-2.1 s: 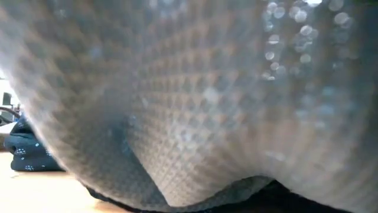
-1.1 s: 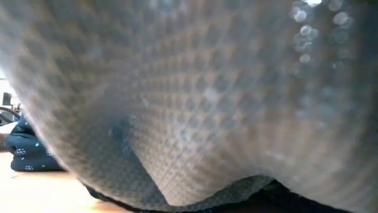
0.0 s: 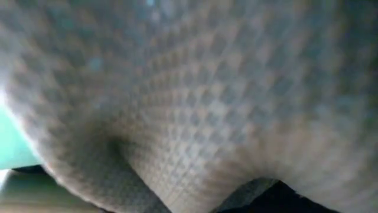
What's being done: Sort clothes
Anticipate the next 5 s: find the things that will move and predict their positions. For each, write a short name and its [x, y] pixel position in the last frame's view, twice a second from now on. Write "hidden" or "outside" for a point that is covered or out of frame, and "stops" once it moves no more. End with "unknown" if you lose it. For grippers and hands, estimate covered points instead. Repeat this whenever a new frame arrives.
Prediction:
green garment: [18, 142] [13, 125] [12, 118] [10, 112] [9, 107] [17, 124] hidden hidden hidden hidden hidden

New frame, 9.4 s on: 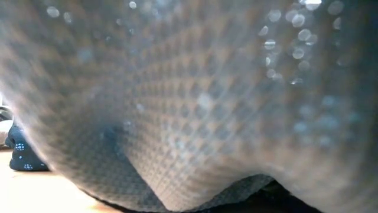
dark floral garment: [198, 101] [198, 101] [200, 99] [201, 99] [200, 96] [212, 97] [221, 100] stops

